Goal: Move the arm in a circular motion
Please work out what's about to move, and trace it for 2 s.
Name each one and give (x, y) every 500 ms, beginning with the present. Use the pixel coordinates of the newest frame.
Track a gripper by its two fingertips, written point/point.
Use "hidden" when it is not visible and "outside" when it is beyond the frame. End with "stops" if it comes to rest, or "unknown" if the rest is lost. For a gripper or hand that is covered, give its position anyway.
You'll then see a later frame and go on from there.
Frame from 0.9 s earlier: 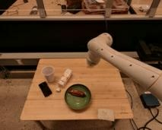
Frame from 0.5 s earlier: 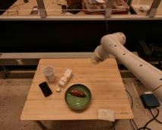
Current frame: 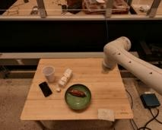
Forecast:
robot's right gripper: (101, 70)/(102, 69) (108, 91)/(108, 90) (92, 99)/(92, 98) (73, 91)/(73, 90) (65, 74)/(64, 73)

